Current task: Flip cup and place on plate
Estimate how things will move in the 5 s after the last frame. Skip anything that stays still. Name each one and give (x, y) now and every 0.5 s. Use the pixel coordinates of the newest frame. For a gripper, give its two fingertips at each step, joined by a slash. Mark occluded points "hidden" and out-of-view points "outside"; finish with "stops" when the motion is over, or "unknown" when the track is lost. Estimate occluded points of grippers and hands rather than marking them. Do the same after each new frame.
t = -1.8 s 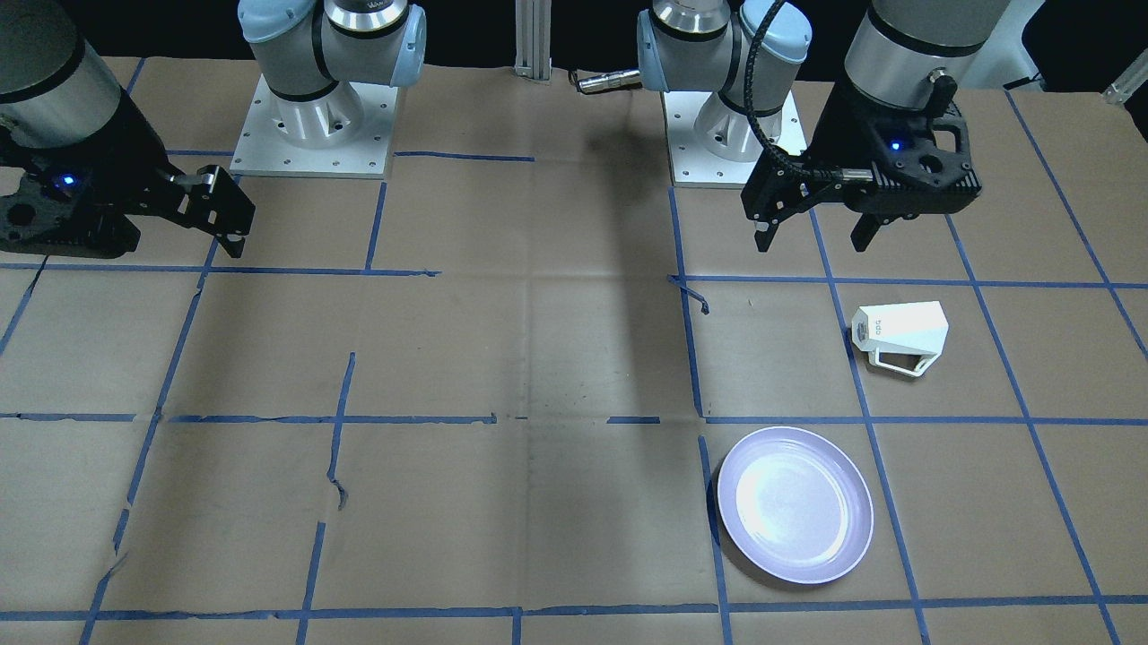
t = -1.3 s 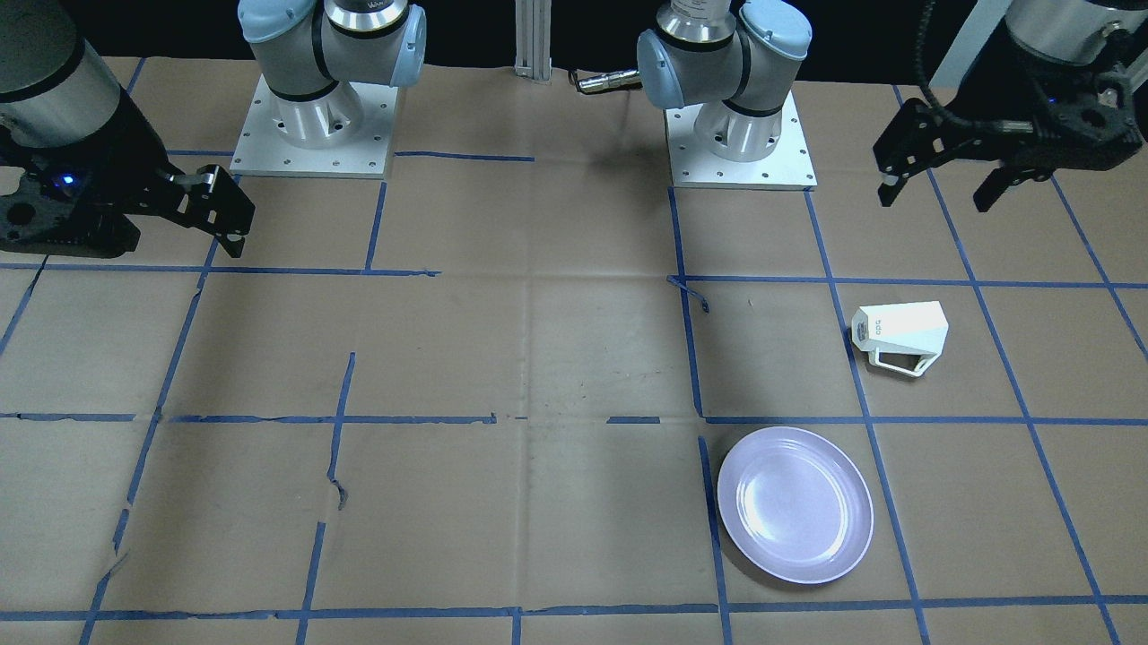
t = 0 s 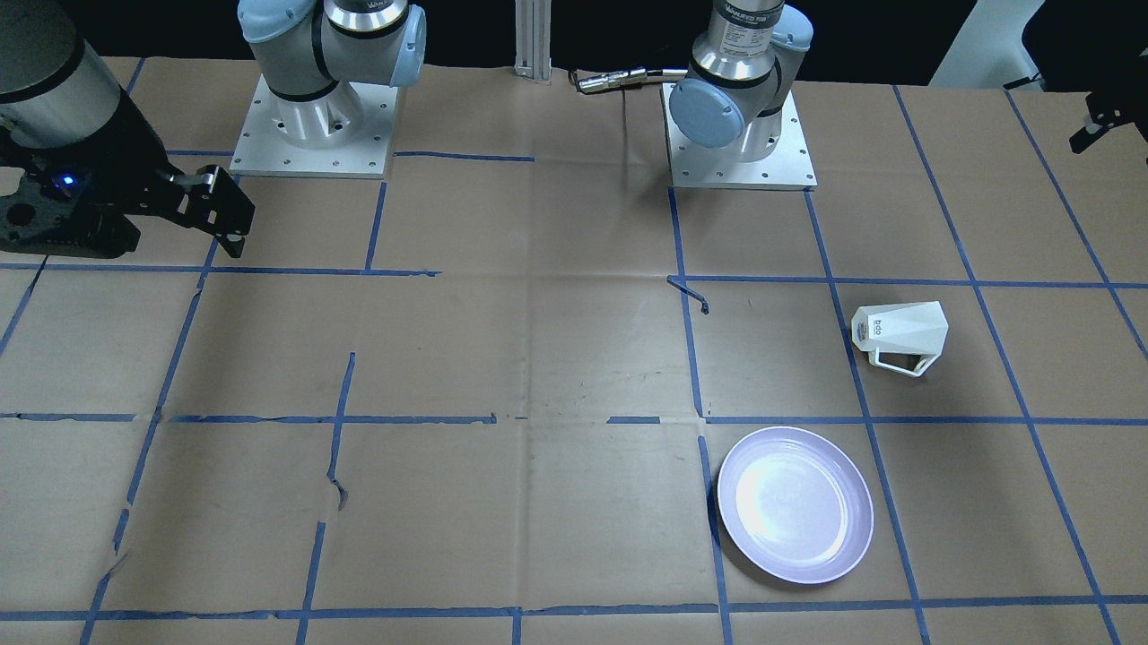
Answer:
white faceted cup: (900, 333) (900, 333) (900, 333) (900, 333) (900, 333) (900, 333) (917, 328) (934, 323) (922, 355) (905, 393) (876, 440)
robot's left gripper: (1143, 170)/(1073, 152) (1111, 235)/(1061, 209) (1063, 291)/(1029, 263) (1011, 335)/(990, 301) (945, 338)/(939, 302) (918, 328)/(917, 297) (915, 317)/(914, 306) (940, 303)/(940, 299) (936, 315)/(934, 311) (914, 355)/(909, 352) (860, 409)/(854, 407)

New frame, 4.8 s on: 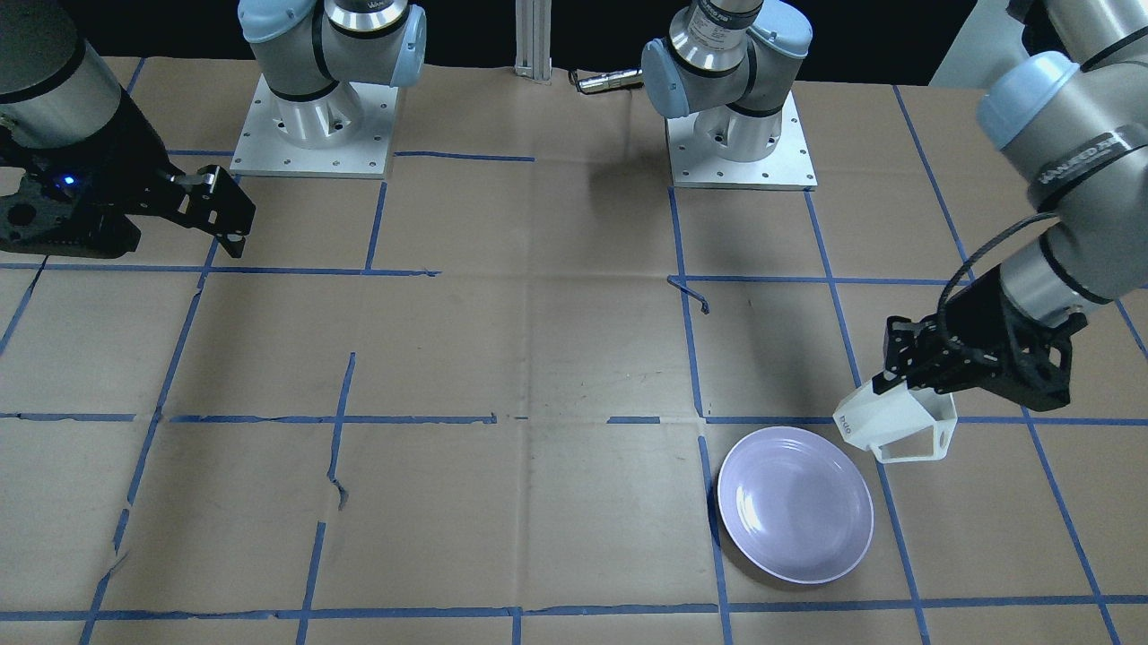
white faceted cup: (893, 419) (842, 483) (822, 485) (806, 483) stops
robot's left gripper: (880, 390)/(875, 388) (823, 452)/(817, 451) (796, 472)/(790, 471) (786, 467)/(781, 466) (790, 468)/(773, 462) (814, 471)/(753, 450) (828, 427)/(754, 411) (828, 320)/(746, 310) (831, 239)/(746, 231) (819, 233)/(735, 225) (817, 234)/(731, 226)

